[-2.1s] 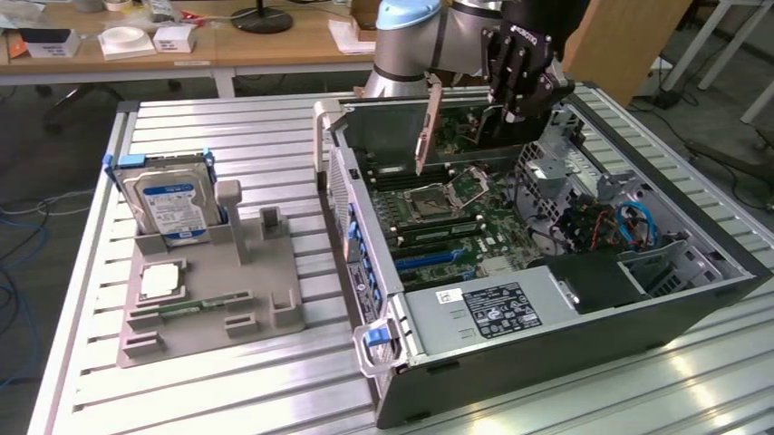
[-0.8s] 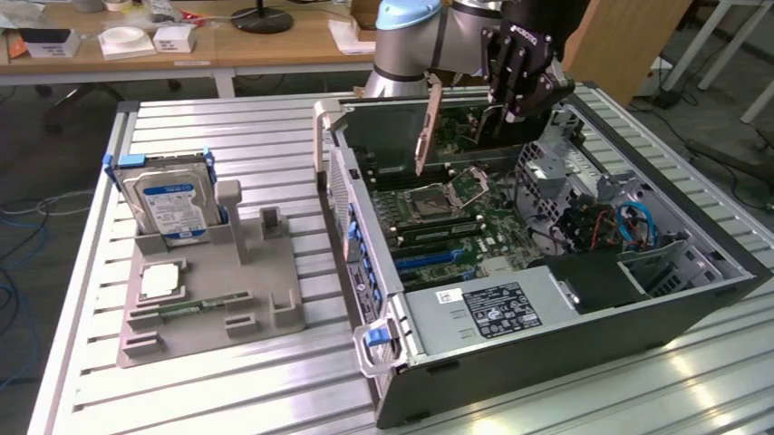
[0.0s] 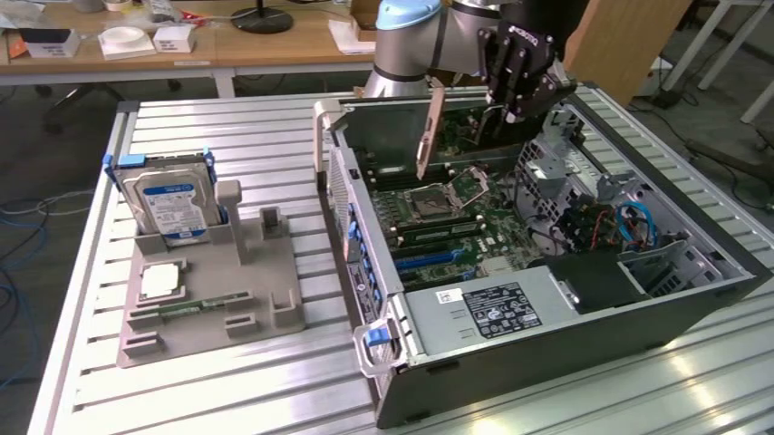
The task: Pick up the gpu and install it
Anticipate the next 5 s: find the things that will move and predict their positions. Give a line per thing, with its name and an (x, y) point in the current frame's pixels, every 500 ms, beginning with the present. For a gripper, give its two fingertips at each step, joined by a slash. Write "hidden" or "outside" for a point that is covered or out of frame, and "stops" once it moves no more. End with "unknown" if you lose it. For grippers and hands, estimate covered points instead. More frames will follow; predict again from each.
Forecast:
graphics card with metal bracket: (483, 129) (481, 129) (479, 129) (479, 131) (478, 132) (478, 134) (474, 138) (470, 142) (469, 145) (468, 148) (468, 152)
gripper: (491, 129)/(499, 137) (491, 130)/(498, 138) (491, 130)/(498, 139) (491, 130)/(498, 139) (491, 131)/(497, 140) (489, 135)/(496, 144) (488, 140)/(495, 149) (481, 143)/(488, 152) (479, 146)/(486, 155) (482, 150)/(489, 159) (480, 153)/(487, 162)

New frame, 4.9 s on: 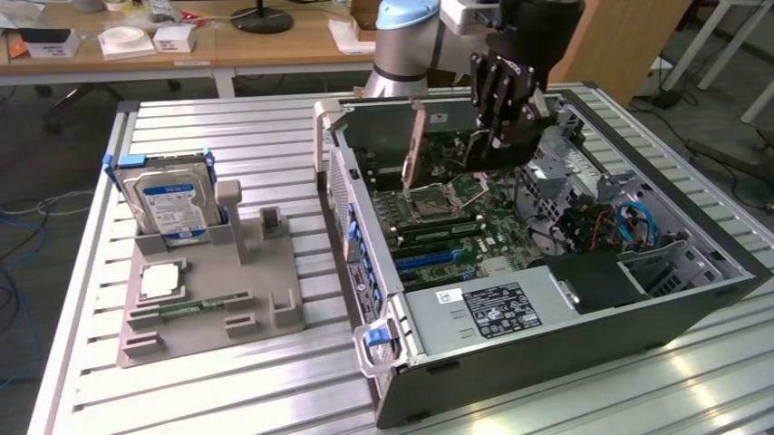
graphics card with metal bracket: (468, 151) (466, 155) (464, 160) (461, 164) (460, 168) (458, 173) (456, 177) (453, 180) (450, 184) (449, 189) (446, 195)
gripper: (481, 152)/(487, 161) (478, 157)/(485, 166) (476, 161)/(483, 171) (474, 166)/(480, 175) (473, 170)/(479, 179) (472, 174)/(478, 183) (470, 177)/(476, 187) (466, 181)/(472, 190) (463, 184)/(469, 194) (461, 190)/(466, 199) (459, 195)/(464, 205)

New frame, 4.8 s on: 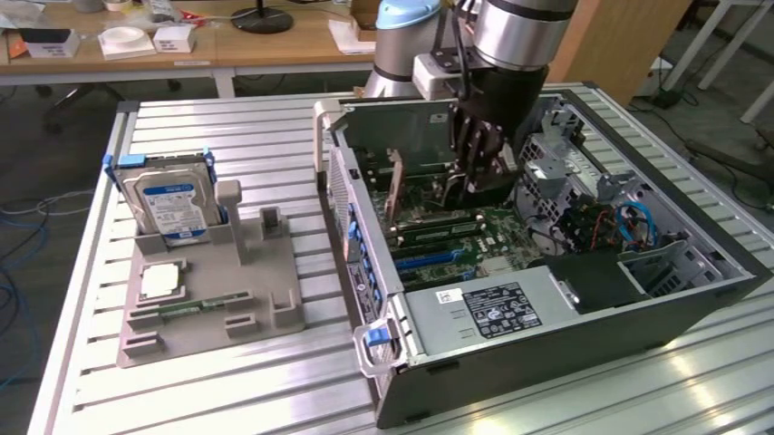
graphics card with metal bracket: (447, 192) (444, 198) (441, 203) (440, 207) (439, 211) (438, 215) (437, 217) (436, 218) (436, 220) (435, 222) (433, 227)
gripper: (459, 193)/(465, 203) (457, 198)/(462, 208) (452, 203)/(458, 213) (451, 209)/(456, 218) (449, 214)/(454, 224) (448, 218)/(453, 228) (448, 218)/(453, 228) (447, 220)/(452, 229) (447, 220)/(452, 230) (447, 222)/(452, 232) (445, 227)/(450, 236)

